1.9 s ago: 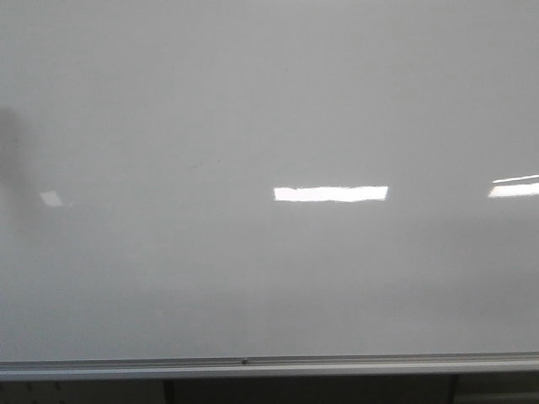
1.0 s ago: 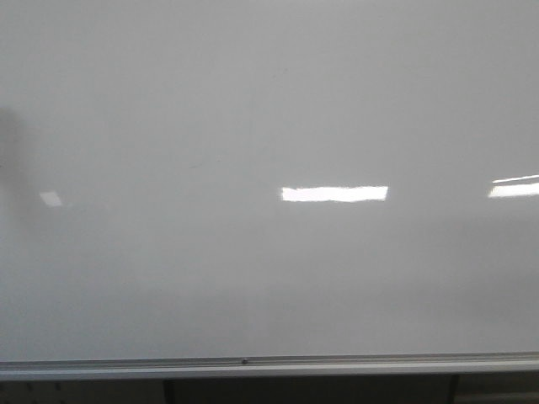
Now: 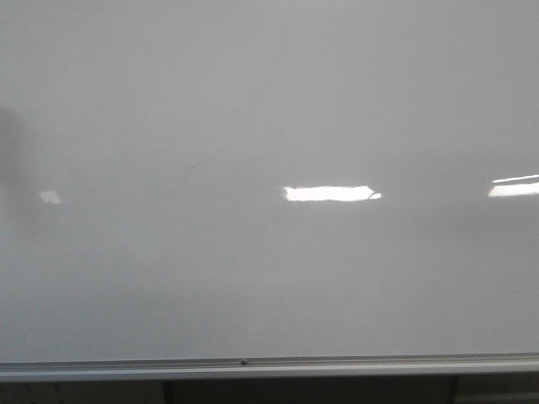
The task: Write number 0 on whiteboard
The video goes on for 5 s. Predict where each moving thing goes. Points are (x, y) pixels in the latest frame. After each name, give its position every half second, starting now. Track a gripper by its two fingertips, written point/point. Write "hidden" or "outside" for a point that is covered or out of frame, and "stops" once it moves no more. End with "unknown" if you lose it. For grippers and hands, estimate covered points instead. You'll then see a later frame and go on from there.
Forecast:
white taped marker with black tip: hidden hidden hidden hidden hidden hidden hidden (72, 176) (176, 190) (212, 194) (212, 195)
robot's left gripper: outside outside outside outside outside outside/(5, 196) outside (98, 218)/(108, 220) (179, 258)/(182, 259) (201, 245)/(204, 243) (202, 244)/(204, 242)
robot's right gripper: outside outside outside outside outside outside outside outside outside/(518, 2) outside/(352, 60) (220, 88)/(260, 141)

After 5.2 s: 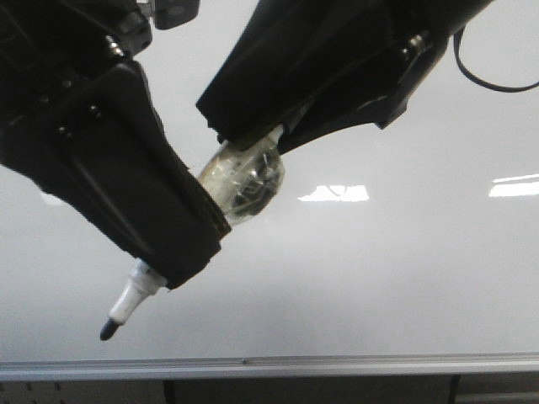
white taped marker with black tip: (211, 196) (211, 199) (294, 256) (446, 196) (518, 33) (473, 16) (441, 27) (435, 55) (440, 95) (461, 99) (477, 72)
robot's left gripper: (200, 246)/(202, 244) (201, 244)/(203, 242) (204, 241)/(214, 229) (204, 240)/(213, 230) (208, 236)/(208, 236) stops
robot's right gripper: (227, 102)/(251, 132) (231, 105)/(247, 126) (266, 103)/(280, 126) (535, 89)/outside outside outside outside (444, 6)/(459, 7) (437, 55)/(452, 56) (457, 60)/(472, 59) (469, 29)/(485, 28)

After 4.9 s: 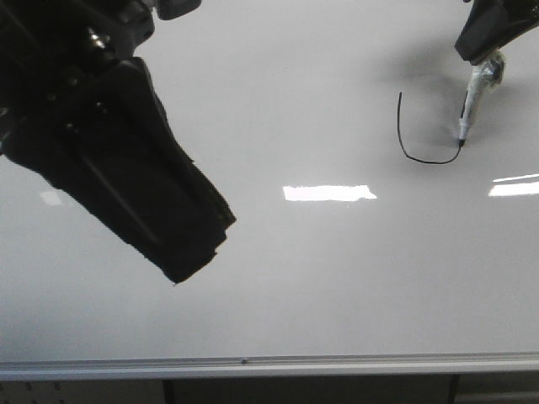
white taped marker with black tip: (478, 82) (473, 22) (435, 22) (398, 50) (373, 75) (348, 100) (322, 87) (301, 73) (192, 112) (55, 130) (1, 74)
robot's left gripper: (208, 236)/(208, 236) (208, 236)/(208, 236) (208, 236)/(208, 236) (208, 236)/(208, 236) (233, 215)/(251, 188) (286, 156)/(325, 88) (309, 120)/(324, 89) (317, 106)/(325, 90) (226, 187)/(231, 184) (19, 160)/(28, 158) outside
robot's right gripper: (469, 37)/(485, 36) outside outside outside outside (319, 9)/(329, 41) outside/(311, 20) outside outside outside outside

